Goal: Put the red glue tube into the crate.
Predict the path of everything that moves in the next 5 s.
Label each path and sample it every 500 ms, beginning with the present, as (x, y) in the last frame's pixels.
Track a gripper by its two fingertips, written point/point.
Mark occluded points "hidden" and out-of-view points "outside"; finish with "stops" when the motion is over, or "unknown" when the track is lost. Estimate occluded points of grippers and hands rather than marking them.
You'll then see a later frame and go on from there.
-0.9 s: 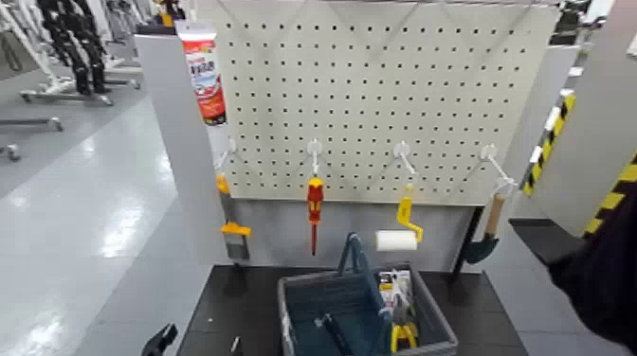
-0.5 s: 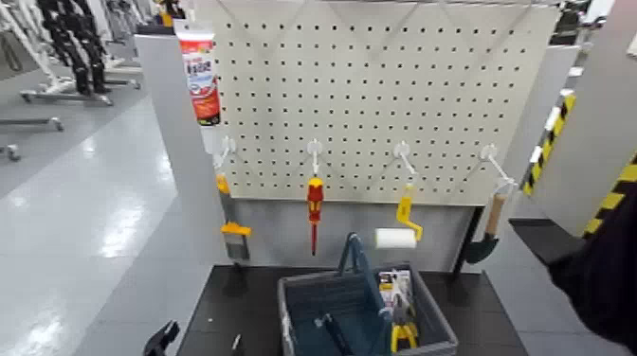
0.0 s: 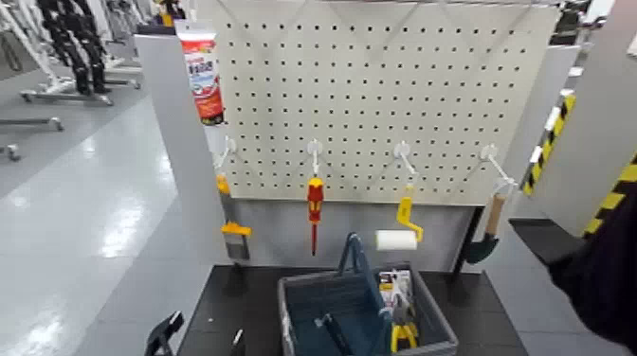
red and white glue tube: (205, 85) (205, 85) (204, 85) (205, 85) (205, 85) (204, 85) (204, 85) (205, 85) (208, 84) (210, 79) (212, 58)
robot's left gripper: (182, 320)/(242, 337) (174, 261)/(230, 280) (162, 199)/(214, 217) (154, 151)/(201, 169) (155, 110)/(197, 131) (159, 90)/(194, 111) (183, 94)/(208, 113) (211, 96)/(230, 114) (235, 101)/(240, 105) (237, 101)/(237, 101) (236, 89)/(237, 90)

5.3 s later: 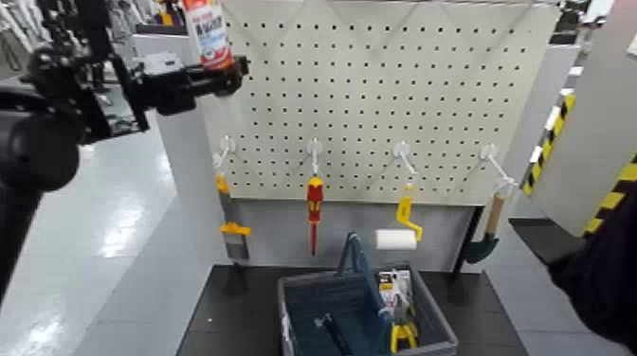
red and white glue tube: (214, 45) (245, 44) (296, 78) (316, 149) (321, 211) (323, 252) (324, 271) (320, 298) (315, 326) (310, 349) (300, 353)
robot's left gripper: (246, 64)/(247, 65) (275, 44)/(275, 45) (331, 103)/(332, 103) (353, 170)/(353, 170) (347, 229)/(347, 230) (346, 269)/(346, 269) (343, 287)/(344, 288) (338, 290)/(343, 296) (325, 278)/(341, 297) (317, 269)/(337, 294) (295, 242)/(326, 275)

